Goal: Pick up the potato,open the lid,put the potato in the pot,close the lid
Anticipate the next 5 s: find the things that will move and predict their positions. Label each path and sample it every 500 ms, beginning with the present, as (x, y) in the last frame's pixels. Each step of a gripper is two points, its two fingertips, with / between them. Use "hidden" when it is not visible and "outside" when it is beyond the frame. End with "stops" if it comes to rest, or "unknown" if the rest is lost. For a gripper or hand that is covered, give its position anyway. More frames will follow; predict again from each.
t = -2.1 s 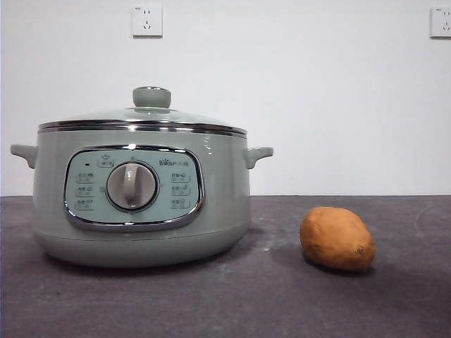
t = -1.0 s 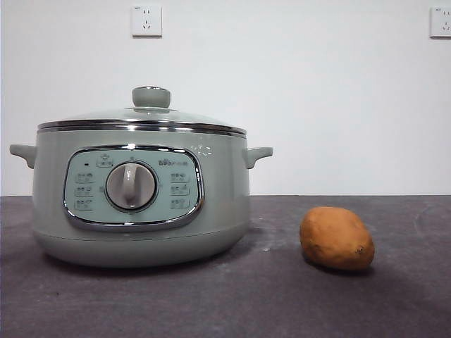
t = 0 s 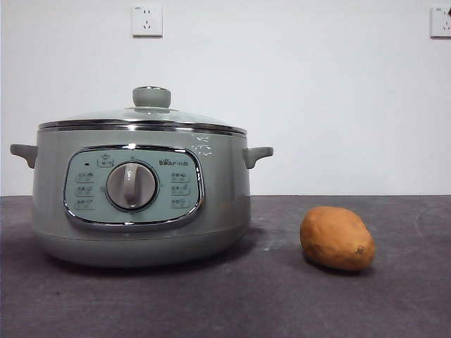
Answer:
orange-brown potato: (338, 239) (338, 239) (338, 237) (352, 199) (390, 124) (398, 123) (395, 120) (311, 68) (194, 111) hidden hidden
left gripper: outside outside outside (20, 12)/(42, 0) (109, 49)/(140, 27) (135, 106)/(174, 99) (133, 104)/(171, 99) outside outside outside outside
right gripper: outside (346, 90)/(422, 119) (292, 224)/(370, 231) (313, 198)/(377, 191) (350, 119)/(417, 114) (356, 118)/(426, 113) (352, 116)/(422, 111) (281, 55)/(340, 66) (169, 102)/(217, 108) (136, 171)/(187, 176) (127, 180)/(190, 187)

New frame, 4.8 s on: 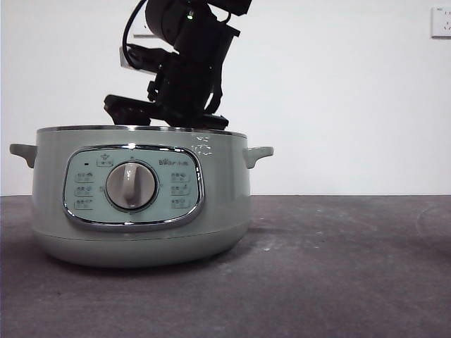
glass pot lid with knob: hidden (90, 30) (130, 81) (140, 111) stops
left gripper: outside outside (141, 77)/(177, 76) (134, 97)/(171, 95) (132, 101)/(169, 99) outside outside outside outside outside outside
right gripper: (127, 180)/(190, 187) outside outside outside outside outside outside outside (384, 6)/(390, 13) stops

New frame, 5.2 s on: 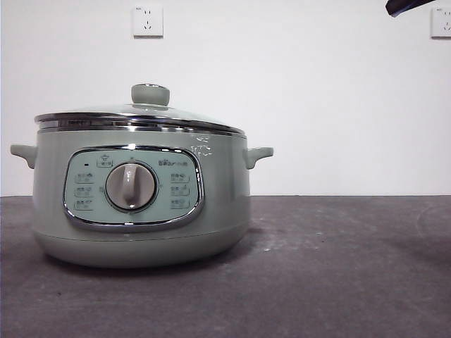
right gripper: (386, 8)/(393, 15) (386, 8)/(393, 15) (386, 8)/(393, 15) (386, 8)/(393, 15) (394, 2)/(400, 10) (441, 44)/(447, 54) outside outside outside outside outside

